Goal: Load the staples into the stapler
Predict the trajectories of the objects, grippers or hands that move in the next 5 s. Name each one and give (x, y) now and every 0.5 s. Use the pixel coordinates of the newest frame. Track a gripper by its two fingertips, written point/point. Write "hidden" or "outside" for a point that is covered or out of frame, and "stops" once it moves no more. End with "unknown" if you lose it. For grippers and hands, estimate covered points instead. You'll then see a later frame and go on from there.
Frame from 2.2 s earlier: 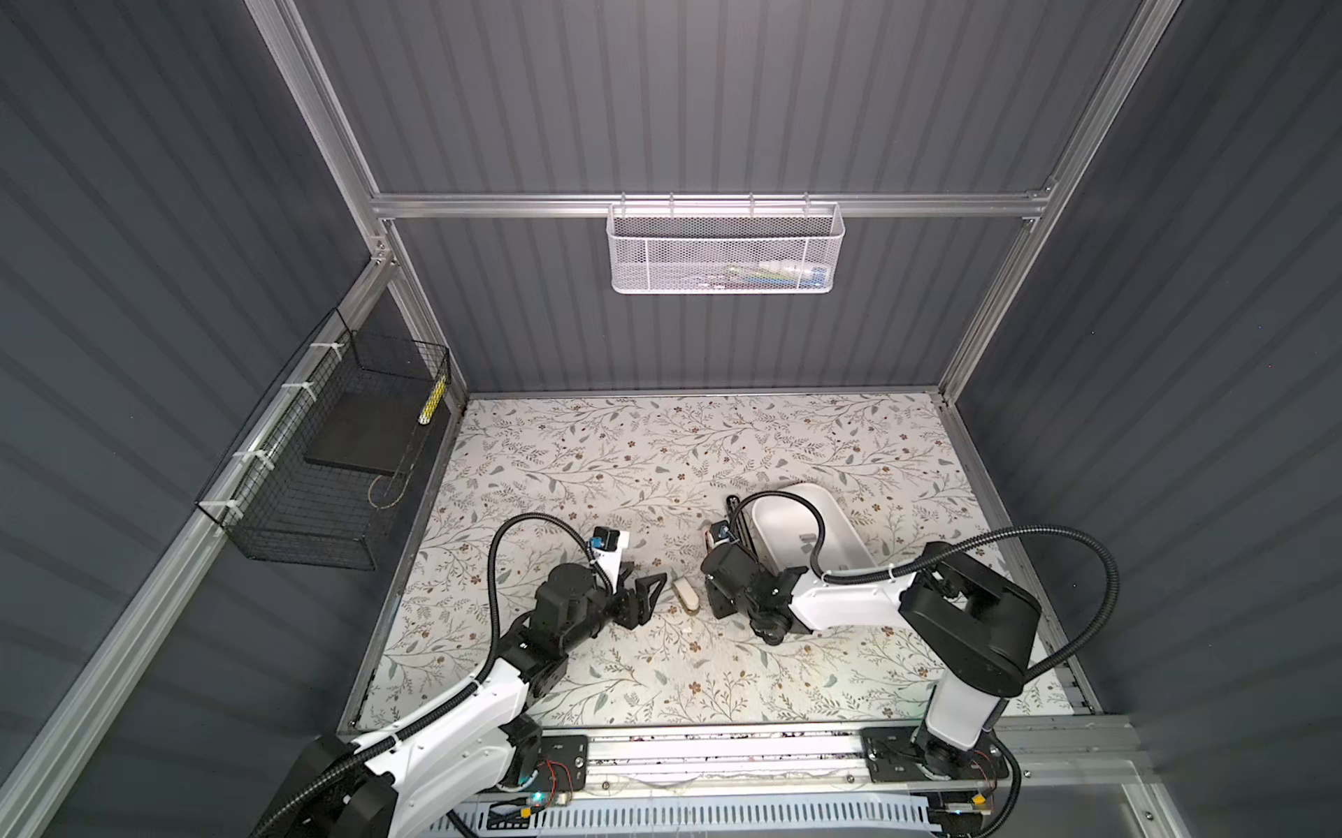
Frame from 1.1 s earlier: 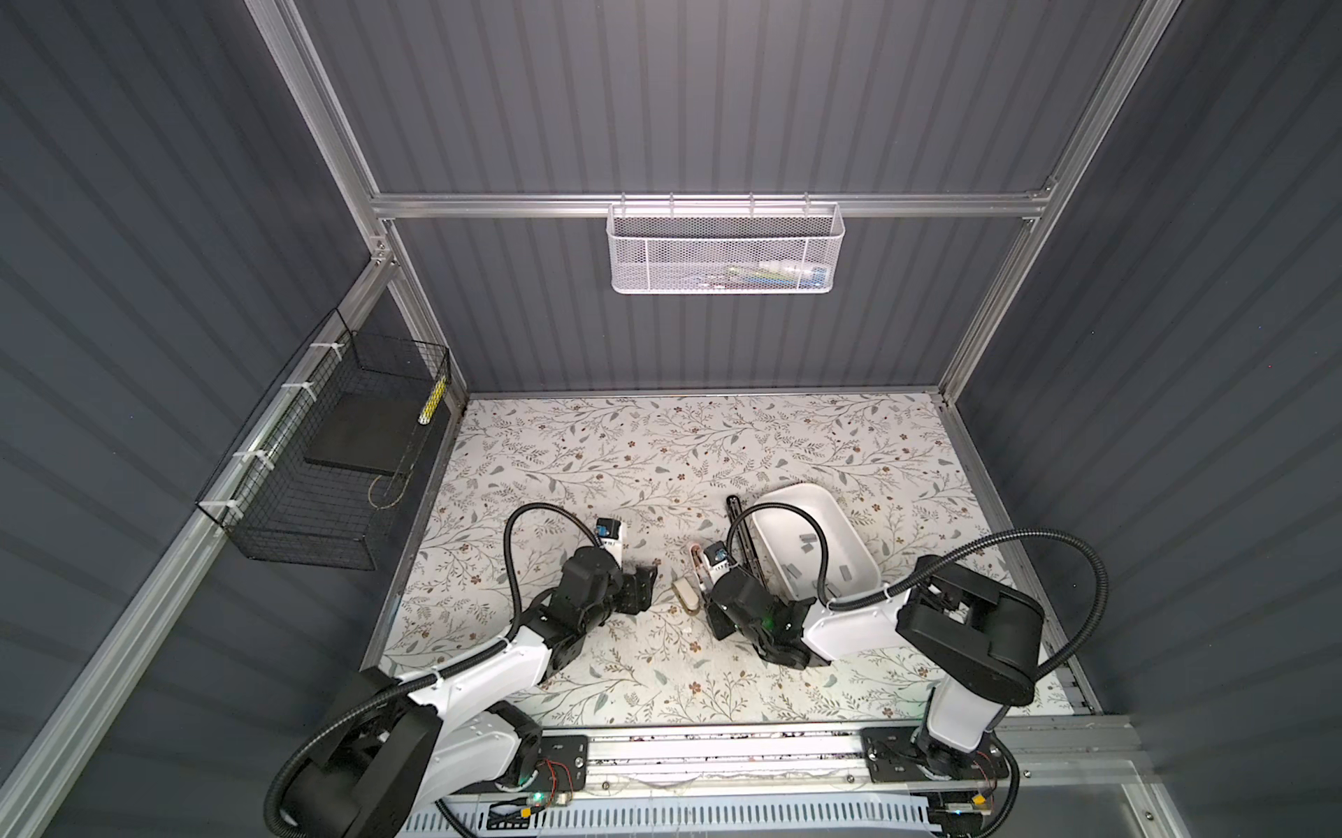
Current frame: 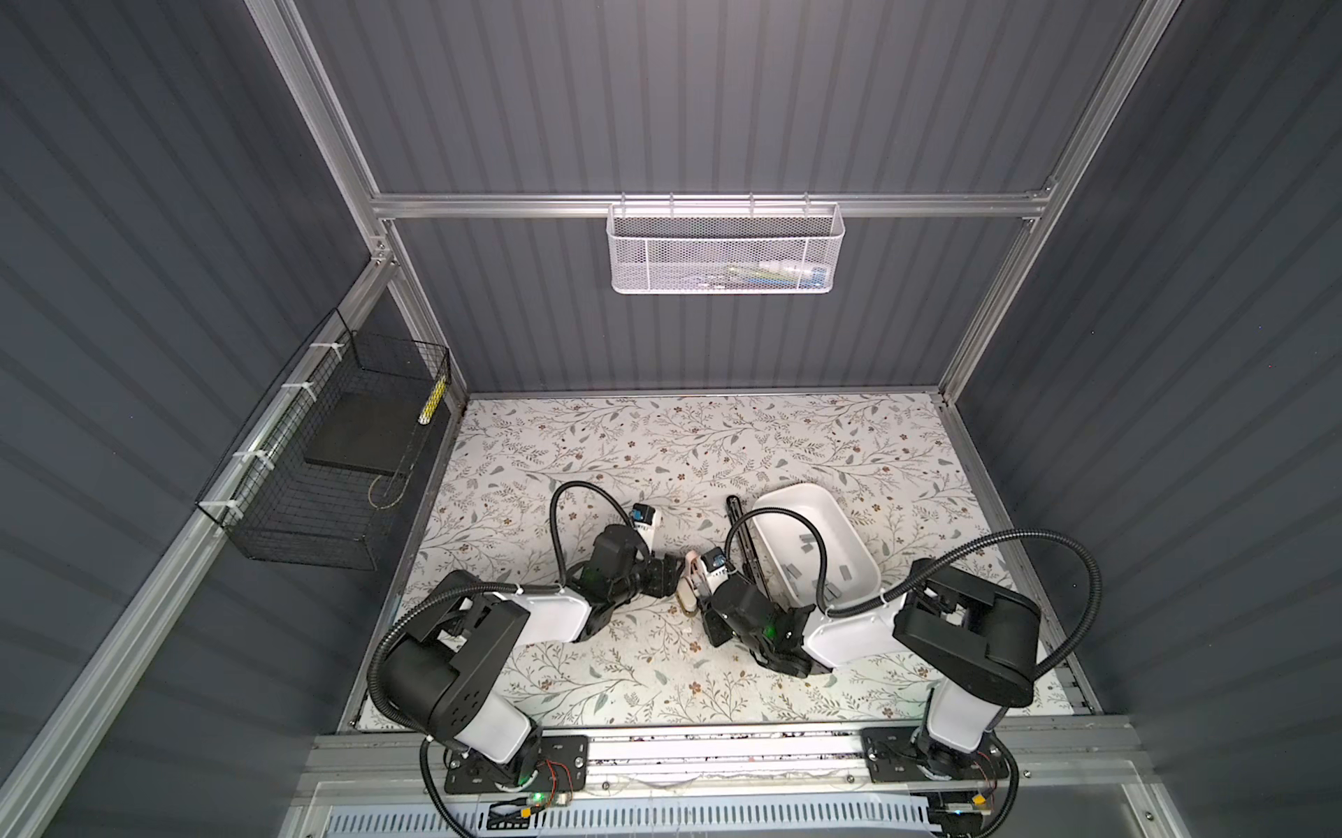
robot's left gripper: (656, 555)/(685, 562) (665, 563)/(692, 573) (665, 559)/(692, 570) (664, 556)/(688, 567) (666, 562)/(687, 572) (667, 565)/(687, 575) (669, 571)/(689, 581) stops

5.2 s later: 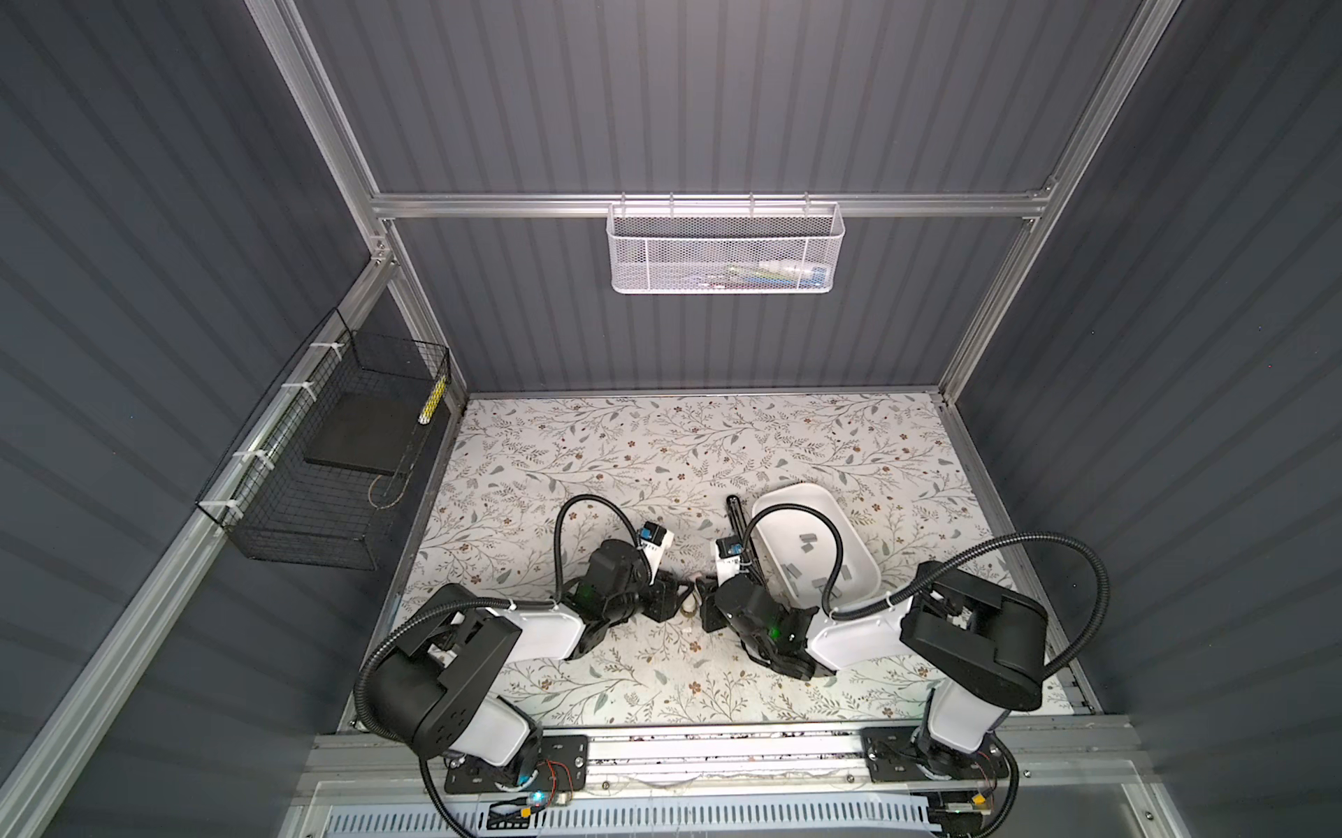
black stapler: (749, 572) (749, 572) (749, 572) (749, 572) (749, 572) (750, 572) (744, 574) (724, 569) stops
robot's left gripper: (673, 578)/(693, 587) (675, 575)/(695, 585) (676, 575)/(696, 585) (670, 562)/(695, 574) (662, 541)/(692, 555) (657, 542)/(688, 554) (649, 538)/(682, 544) (636, 533)/(674, 531) (633, 531)/(674, 525) (664, 537)/(701, 530) (686, 523)/(719, 513)
robot's right gripper: (697, 585)/(706, 583) (700, 588)/(708, 586) (699, 588)/(708, 586) (713, 592)/(729, 586) (749, 604)/(772, 597) (754, 620)/(779, 611) (765, 617)/(773, 613) (746, 611)/(754, 608) (732, 603)/(740, 600) stops

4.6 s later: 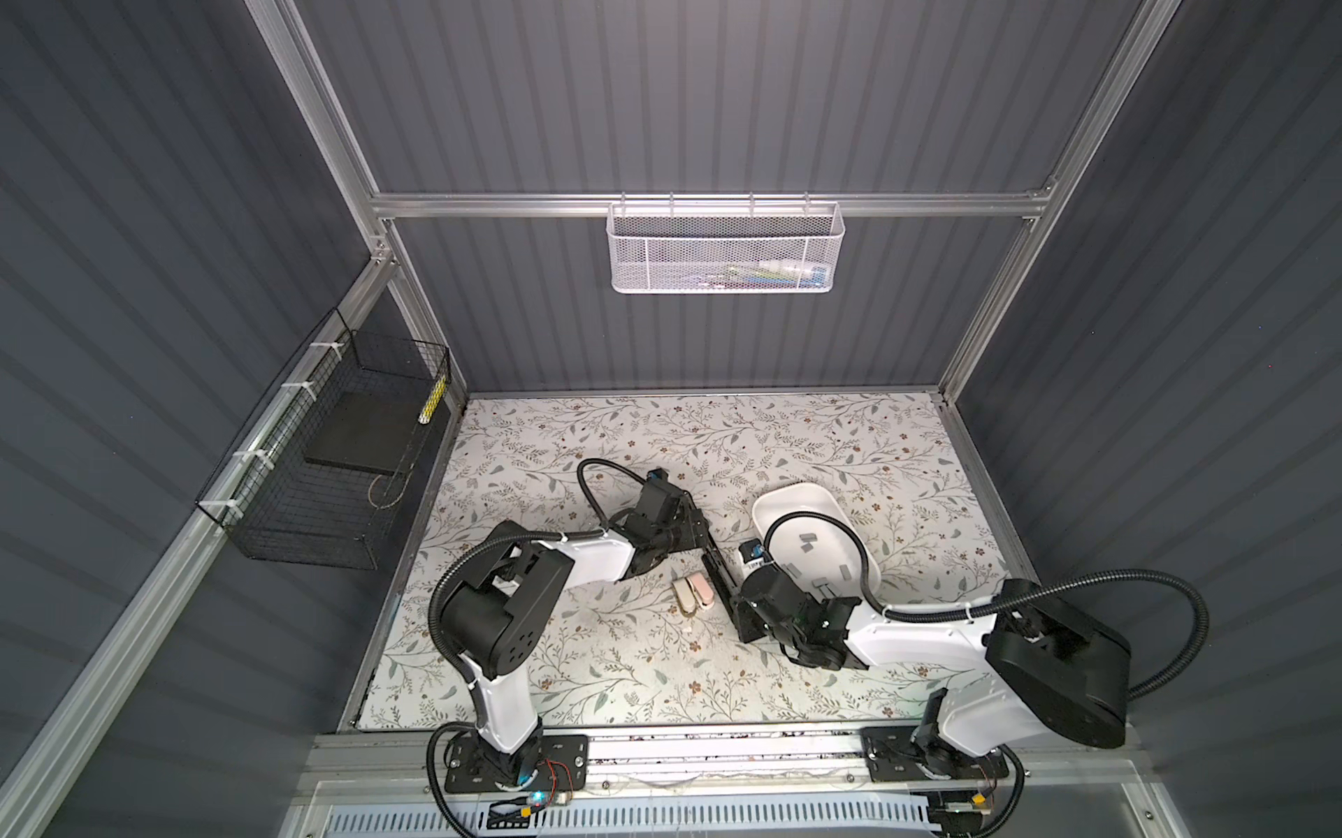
black stapler: (715, 561) (718, 563) (718, 564) (716, 567) (716, 575) (717, 581) (719, 586) (723, 597) (727, 606) stops
robot's left gripper: (671, 533)/(707, 526) (687, 521)/(720, 512) (691, 509)/(715, 493) (696, 510)/(715, 496) (694, 518)/(708, 509) (702, 512)/(718, 512) (705, 527)/(725, 534) (710, 545)/(730, 560) (706, 556)/(730, 579) (709, 560)/(734, 588) (704, 567)/(732, 603)

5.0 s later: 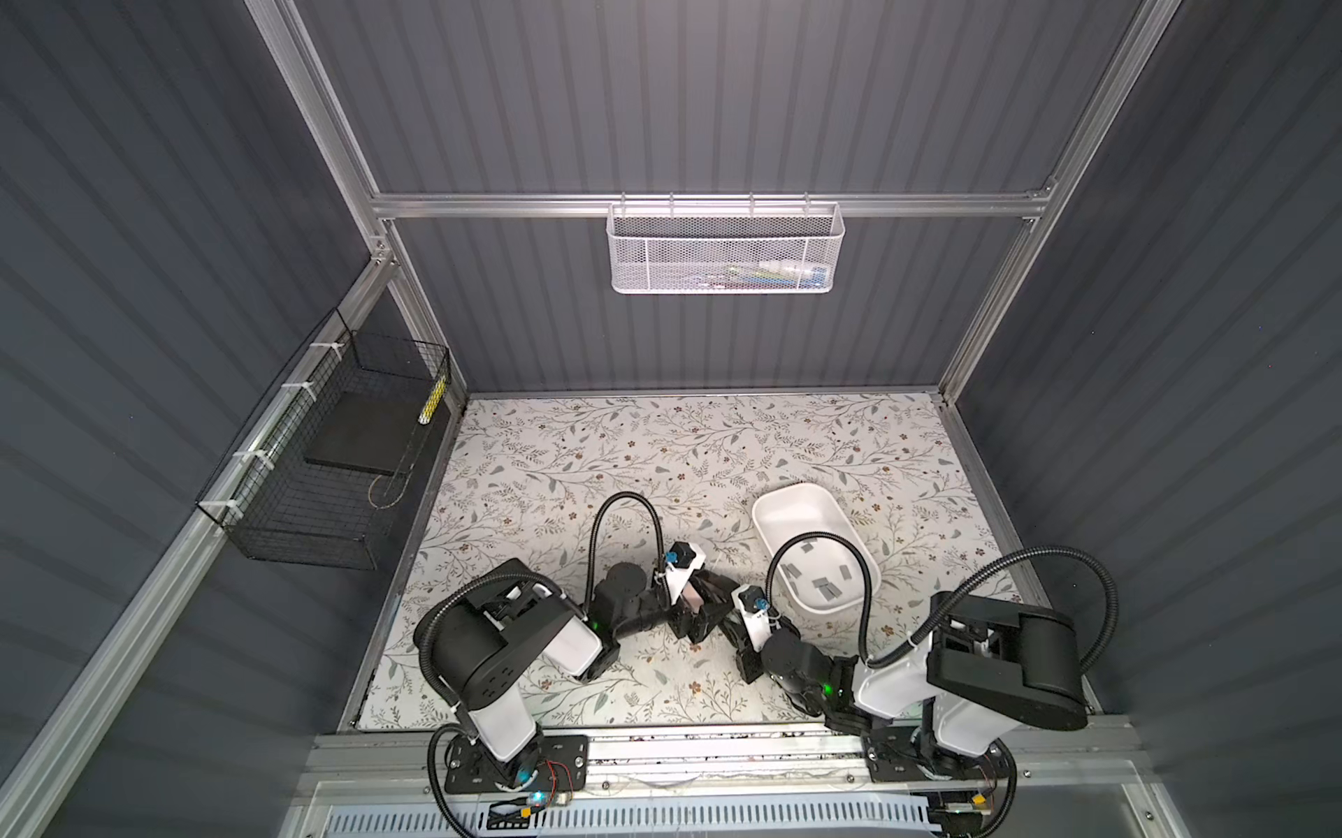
robot's left gripper: (704, 567)/(732, 603) (699, 562)/(728, 603) (681, 554)/(717, 588) (665, 548)/(706, 576) (677, 554)/(705, 570) (693, 569)/(718, 587) (701, 568)/(725, 586) (697, 566)/(724, 586) (638, 485)/(694, 499) (508, 499)/(568, 486) (515, 527)/(566, 524)
robot's right gripper: (725, 621)/(732, 616) (725, 622)/(732, 617) (722, 623)/(737, 613) (720, 620)/(749, 601) (726, 590)/(736, 585) (722, 604)/(732, 599) (720, 610)/(729, 607) (714, 610)/(729, 604) (728, 523)/(788, 520) (873, 477)/(934, 488) (882, 499)/(935, 509)

